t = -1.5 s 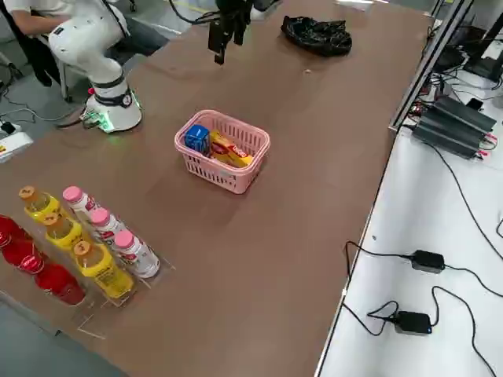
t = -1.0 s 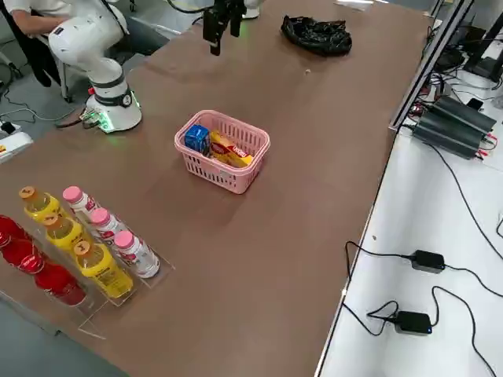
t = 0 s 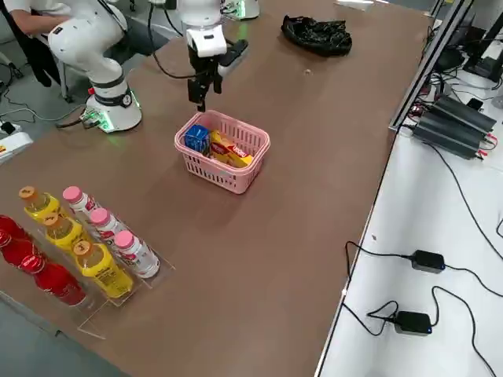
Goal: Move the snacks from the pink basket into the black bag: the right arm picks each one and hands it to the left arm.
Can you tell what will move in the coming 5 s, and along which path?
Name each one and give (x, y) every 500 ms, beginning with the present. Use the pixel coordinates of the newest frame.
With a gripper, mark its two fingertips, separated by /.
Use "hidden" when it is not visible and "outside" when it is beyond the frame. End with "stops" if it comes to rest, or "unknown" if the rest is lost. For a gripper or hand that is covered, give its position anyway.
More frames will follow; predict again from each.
robot's right gripper: (203, 110)/(218, 94) (193, 134)/(208, 117) (187, 143)/(203, 125) (193, 143)/(207, 125) (198, 143)/(211, 125) (199, 147)/(211, 129) (198, 148)/(209, 130) (197, 149)/(207, 131) (197, 149)/(207, 133) stops

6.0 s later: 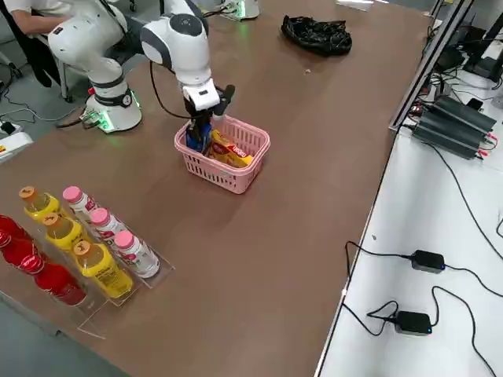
blue carton: (199, 141) (206, 128) (214, 115) (221, 102) hidden hidden hidden hidden hidden hidden hidden
robot's right gripper: (201, 143)/(207, 132) (204, 131)/(210, 119) (211, 113)/(216, 101) (224, 99)/(230, 86) (245, 79)/(251, 65) (267, 64)/(275, 49) (297, 39)/(305, 25) (310, 18)/(319, 4) (317, 4)/outside (316, 0)/outside outside

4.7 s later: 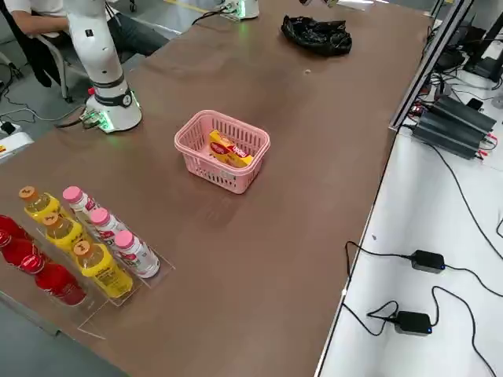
blue carton: hidden hidden hidden hidden hidden hidden hidden (325, 25) (326, 29) (328, 33) (330, 37)
robot's left gripper: outside outside outside outside outside outside (333, 5)/outside (325, 21)/(320, 15) (328, 30)/(322, 25) (333, 32)/(327, 27) (341, 26)/(328, 16)
robot's right gripper: outside outside outside outside outside outside (316, 24)/(329, 1) (304, 52)/(313, 31) (289, 84)/(295, 65) (268, 114)/(275, 95) (242, 132)/(250, 112)

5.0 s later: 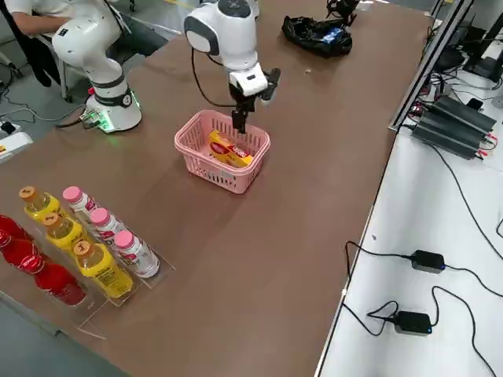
robot's left gripper: (341, 26)/(328, 16) (346, 4)/outside outside outside outside outside stops
robot's right gripper: (242, 132)/(250, 112) (222, 140)/(233, 121) (220, 141)/(233, 122) (224, 149)/(238, 131) (227, 152)/(241, 136) (227, 157)/(240, 142) (228, 159)/(240, 144) (229, 164)/(240, 150) (230, 164)/(241, 150) stops

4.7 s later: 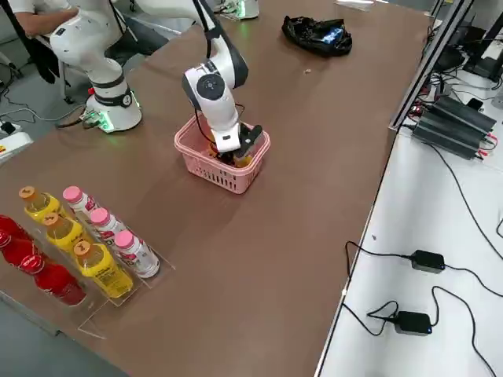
robot's right gripper: (233, 163)/(242, 150) (234, 163)/(242, 152) (235, 161)/(241, 154) (237, 160)/(241, 155) (240, 158)/(244, 152) (241, 156)/(244, 150) (239, 158)/(242, 152) (238, 160)/(241, 154) (237, 160)/(240, 154) (238, 157)/(241, 151) (238, 155)/(240, 148)

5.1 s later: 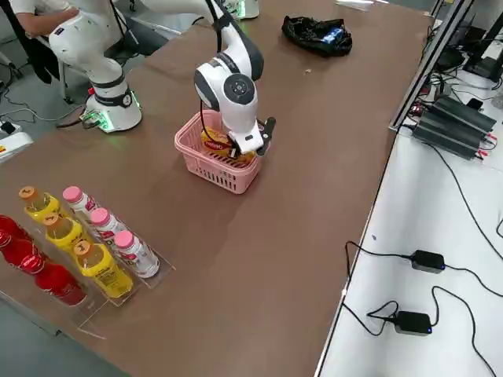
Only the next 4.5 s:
yellow snack pack: (228, 146) (227, 140) (225, 134) (223, 132) (222, 129) (221, 115) (228, 99) (245, 79) (264, 60) (289, 44)
robot's right gripper: (238, 153)/(240, 147) (236, 150)/(239, 144) (235, 142)/(238, 135) (233, 140)/(236, 133) (229, 138)/(232, 132) (226, 130)/(230, 124) (232, 112)/(237, 106) (251, 87)/(257, 83) (268, 70)/(275, 67) (290, 47)/(297, 44)

